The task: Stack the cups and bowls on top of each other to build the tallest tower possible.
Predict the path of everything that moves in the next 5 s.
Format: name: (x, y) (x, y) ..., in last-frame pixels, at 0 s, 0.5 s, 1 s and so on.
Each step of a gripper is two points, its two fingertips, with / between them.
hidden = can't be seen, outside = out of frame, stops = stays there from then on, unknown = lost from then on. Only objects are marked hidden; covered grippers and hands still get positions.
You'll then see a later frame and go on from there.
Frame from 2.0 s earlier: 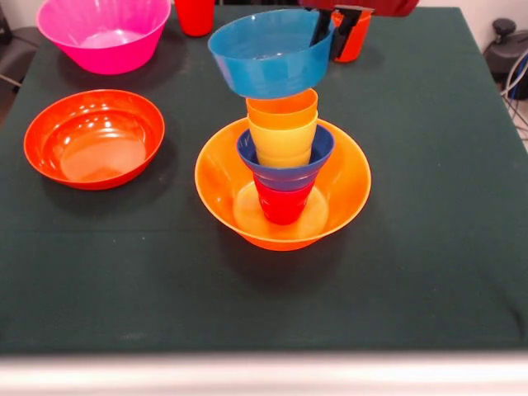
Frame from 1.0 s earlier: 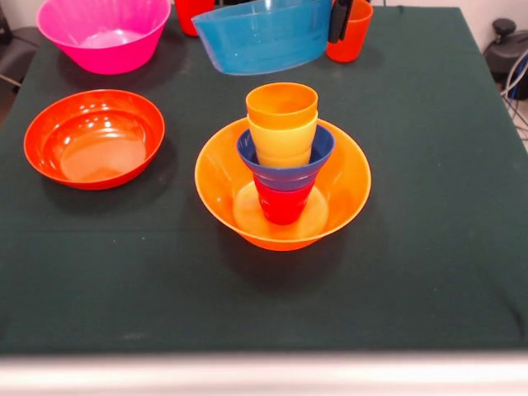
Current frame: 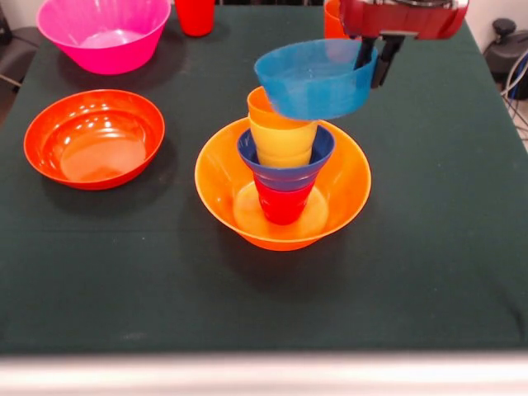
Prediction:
translucent blue bowl: (316, 78) (316, 66) (313, 65) (303, 69) (292, 57) (280, 73) (249, 89) (248, 107) (247, 111) stops
gripper: (370, 86)/(370, 86) (363, 67)/(363, 67) (362, 67)/(362, 67) (352, 78)/(352, 78) (341, 59)/(341, 59) (355, 50)/(322, 43) (358, 47)/(319, 39) (358, 46)/(318, 38) (350, 46)/(310, 38) (283, 47)/(243, 39) (230, 32)/(196, 25)

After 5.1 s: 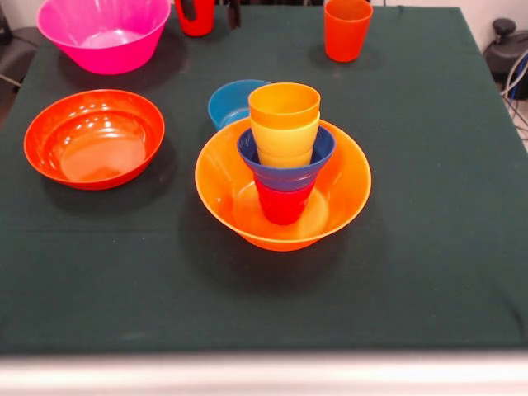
gripper: (232, 25)/(200, 19) (269, 9)/(239, 8) (269, 36)/(241, 37) (254, 64)/(229, 66) (252, 74)/(228, 77) (251, 78)/(226, 82) (251, 78)/(226, 82) (243, 80)/(218, 82) (220, 86)/(192, 87) (200, 90)/(170, 90) (216, 103)/(185, 104)

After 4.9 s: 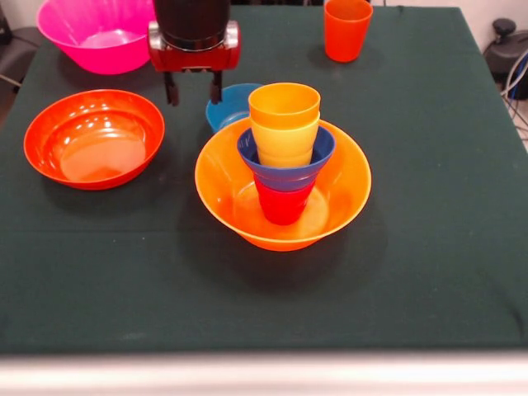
translucent blue bowl: (245, 115) (245, 115) (245, 115) (245, 115) (248, 118) (248, 116) (260, 93) (250, 58) (253, 41) (289, 27) (304, 0)
gripper: (216, 103)/(185, 104) (238, 108)/(207, 110) (239, 116)/(209, 119) (241, 130)/(214, 133) (235, 138)/(218, 140) (235, 136)/(218, 138) (226, 98)/(226, 98) (212, 61)/(212, 61) (217, 47)/(217, 47) (254, 30)/(254, 30) outside

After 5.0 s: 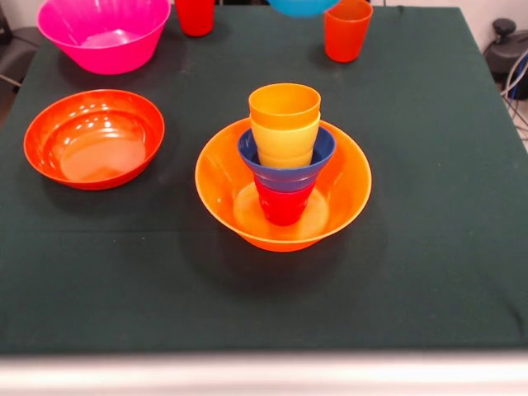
translucent blue bowl: (304, 0) hidden hidden (287, 13) (324, 46) (321, 68) (294, 81) (258, 85) (262, 73) (272, 71) (258, 46)
gripper: outside outside outside (259, 47)/(259, 47) (307, 100)/(307, 100) (280, 108)/(280, 108) (246, 114)/(246, 114) (212, 109)/(212, 109) (215, 96)/(215, 96) (225, 95)/(225, 95) (214, 68)/(214, 68)

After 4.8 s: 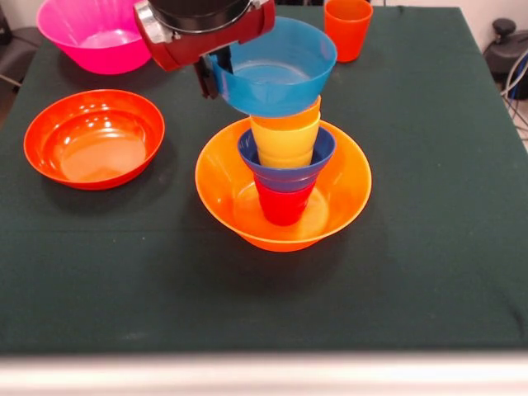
translucent blue bowl: (273, 66) (243, 27) (233, 13) (249, 19) (265, 20) (273, 26) (281, 35) (287, 41) (291, 47) (290, 52) (286, 55)
gripper: (225, 90)/(225, 90) (197, 46)/(197, 46) (181, 30)/(181, 30) (210, 47)/(210, 47) (224, 46)/(224, 46) (232, 50)/(232, 50) (241, 63)/(241, 63) (248, 64)/(248, 64) (252, 75)/(252, 75) (252, 78)/(252, 78) (248, 80)/(248, 80)

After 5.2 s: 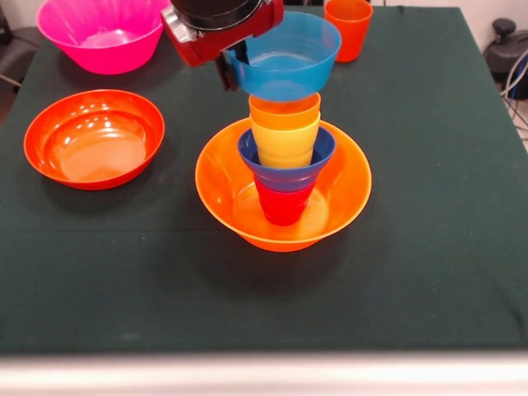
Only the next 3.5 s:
translucent blue bowl: (283, 56) (276, 60) (246, 68) (244, 68) (264, 68) (268, 69) (269, 72) (280, 72)
gripper: (243, 82)/(243, 82) (236, 85)/(236, 85) (254, 77)/(219, 94) (254, 77)/(219, 94) (245, 88)/(223, 99) (234, 95)/(234, 95) (230, 98)/(230, 98) (253, 96)/(253, 96)

